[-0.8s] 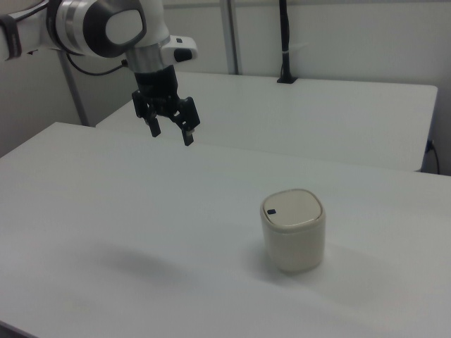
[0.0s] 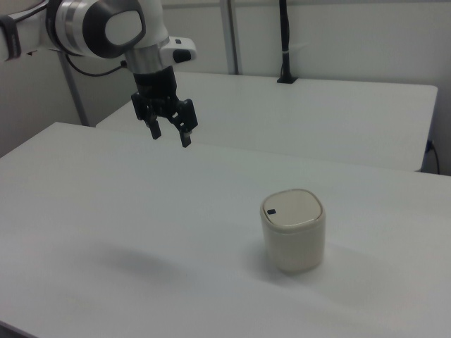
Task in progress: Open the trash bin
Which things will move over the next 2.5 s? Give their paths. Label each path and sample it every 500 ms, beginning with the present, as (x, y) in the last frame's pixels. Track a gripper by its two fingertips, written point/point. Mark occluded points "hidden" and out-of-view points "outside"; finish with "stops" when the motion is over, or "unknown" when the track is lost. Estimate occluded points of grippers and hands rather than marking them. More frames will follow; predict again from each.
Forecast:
gripper: (188, 144)/(159, 137) (181, 143)/(173, 140) (214, 162)/(209, 160) (270, 192)/(269, 191) (292, 212)/(290, 210) (290, 203)/(287, 201)

